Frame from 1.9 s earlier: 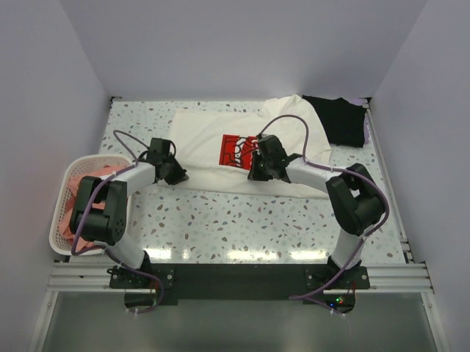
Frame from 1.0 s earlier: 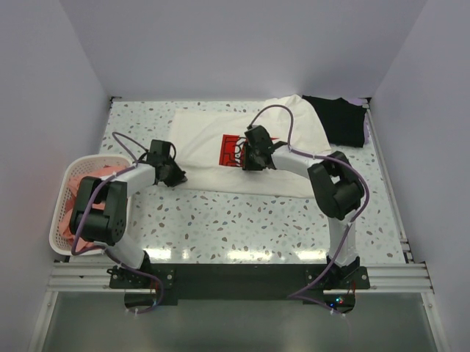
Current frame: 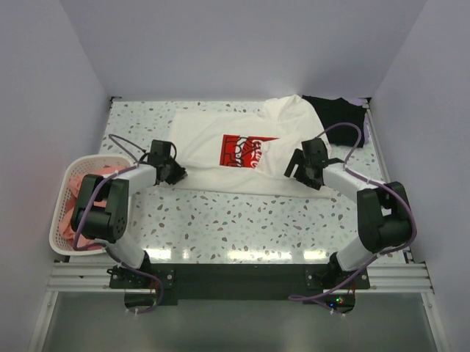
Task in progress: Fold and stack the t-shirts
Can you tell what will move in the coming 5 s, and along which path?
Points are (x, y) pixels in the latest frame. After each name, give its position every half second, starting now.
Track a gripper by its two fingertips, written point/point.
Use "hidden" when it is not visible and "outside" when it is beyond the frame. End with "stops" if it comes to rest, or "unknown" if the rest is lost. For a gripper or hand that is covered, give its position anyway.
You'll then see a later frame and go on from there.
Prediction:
white t-shirt with red print: (250, 150) (243, 158) (238, 170) stops
robot's left gripper: (183, 177)/(185, 174) (176, 189)/(179, 186) (168, 207)/(171, 203) (169, 196)/(173, 192) (170, 199)/(174, 195) (170, 202)/(174, 198) (164, 140)/(171, 133) (155, 135)/(160, 131) (157, 136)/(162, 132) (160, 137)/(161, 136) (161, 135)/(161, 135)
robot's right gripper: (288, 175)/(307, 183) (291, 184)/(308, 196) (298, 204)/(315, 217) (288, 178)/(305, 188) (293, 187)/(308, 200) (302, 203)/(318, 217) (289, 148)/(307, 157) (275, 112)/(289, 115) (272, 108)/(286, 110) (274, 109)/(288, 110) (282, 110)/(295, 112)

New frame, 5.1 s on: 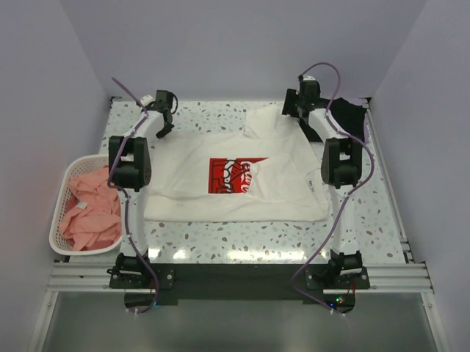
white t-shirt with red print: (238, 173) (238, 173) (238, 173) (237, 173) (237, 173) (236, 175) (234, 183) (234, 187) stops
robot's left gripper: (161, 135)/(161, 135) (162, 135)/(162, 135) (162, 134)/(162, 134) (160, 134)/(160, 134) (158, 133)/(158, 133) (152, 133)/(152, 133) (149, 150)/(149, 150) (149, 162)/(149, 162) (149, 165)/(149, 165) (149, 181)/(155, 174) (152, 169)/(165, 160)
robot's right gripper: (284, 111)/(296, 113) (284, 113)/(293, 115) (289, 116)/(290, 116) (295, 108)/(296, 108) (299, 111)/(300, 111) (306, 116)/(306, 116) (313, 148)/(313, 148) (313, 169)/(314, 169) (312, 175)/(312, 175) (304, 185)/(315, 190) (281, 161)/(293, 163)

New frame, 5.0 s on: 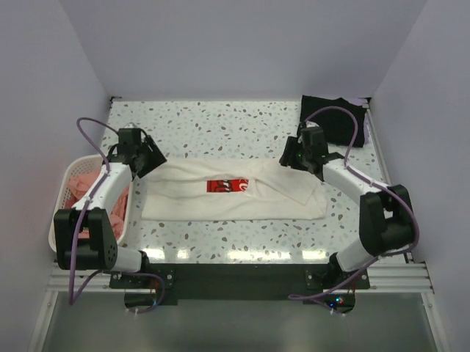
robot's left gripper: (152, 169)/(165, 160) (153, 166)/(167, 159) (154, 168)/(168, 160) (155, 168)/(169, 161) (157, 168)/(170, 161) (158, 169)/(171, 162) (156, 171)/(169, 164) (153, 185)/(163, 177) (155, 186)/(161, 180) (156, 179)/(161, 175) (154, 181)/(161, 174)
robot's right gripper: (281, 161)/(293, 163) (276, 158)/(285, 159) (279, 163)/(280, 163) (270, 179)/(270, 179) (264, 195)/(264, 195) (265, 206)/(265, 206) (270, 205)/(270, 205) (272, 210)/(273, 210) stops

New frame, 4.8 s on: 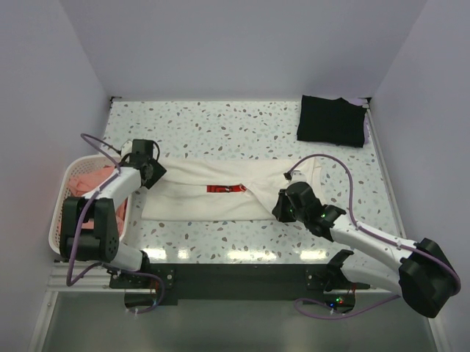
robot's left gripper: (155, 181)/(162, 173) (155, 185)/(161, 179) (154, 171)/(154, 171) (152, 178)/(156, 174) (154, 177)/(154, 177) (150, 167)/(150, 167) (149, 175)/(149, 175) (149, 182)/(156, 175) (166, 172)/(178, 165) (228, 181)/(240, 182) (251, 193)/(263, 197)
robot's right gripper: (272, 212)/(273, 211) (272, 212)/(273, 212) (272, 212)/(273, 212) (272, 213)/(273, 213) (273, 213)/(274, 213) (274, 213)/(275, 213) (272, 214)/(273, 213) (257, 211)/(260, 211) (267, 186)/(282, 187) (288, 192)/(303, 194) (289, 193)/(298, 194)

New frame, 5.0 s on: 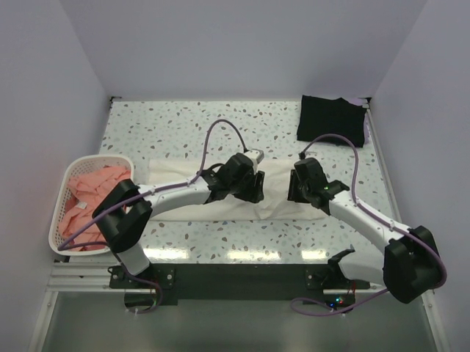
robot's left gripper: (252, 194)/(263, 198) (257, 203)/(266, 208) (260, 204)/(260, 204) (254, 203)/(254, 203) (253, 192)/(253, 192) (246, 185)/(249, 185) (251, 181)/(254, 181) (256, 193)/(257, 193) (255, 193)/(256, 193) (245, 175)/(245, 175) (238, 186)/(240, 186)
robot's right gripper: (289, 194)/(298, 195) (296, 200)/(297, 200) (296, 204)/(298, 205) (298, 209)/(299, 209) (294, 198)/(296, 198) (295, 182)/(296, 183) (291, 171)/(303, 174) (285, 189)/(295, 192) (284, 195)/(292, 198) (285, 191)/(294, 195) (285, 191)/(294, 194)

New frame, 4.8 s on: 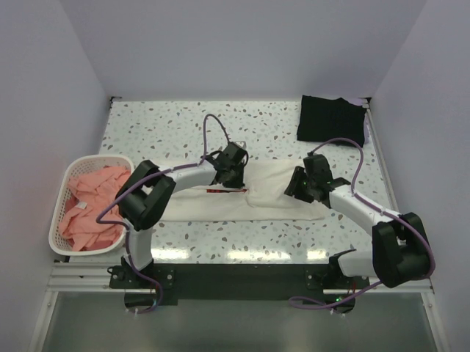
white t-shirt with red print: (234, 189) (234, 189) (233, 190) (232, 191) (233, 199) (238, 195) (239, 189) (239, 186) (242, 177) (245, 170) (245, 170)
robot's left gripper: (242, 186)/(242, 186) (224, 170)/(229, 171) (207, 198)/(207, 198) (211, 204)/(211, 204) (233, 223)/(233, 224) (255, 203)/(257, 203) (247, 193)/(250, 193) (238, 223)/(238, 223) (253, 218)/(253, 218) (257, 201)/(260, 201) (219, 171)/(222, 170)
robot's right gripper: (285, 192)/(295, 196) (283, 185)/(294, 189) (276, 189)/(287, 194) (266, 170)/(278, 173) (246, 148)/(258, 148) (239, 133)/(257, 130) (247, 122)/(268, 119) (261, 156)/(269, 156) (252, 144)/(260, 144) (250, 136)/(265, 135) (250, 167)/(266, 167)

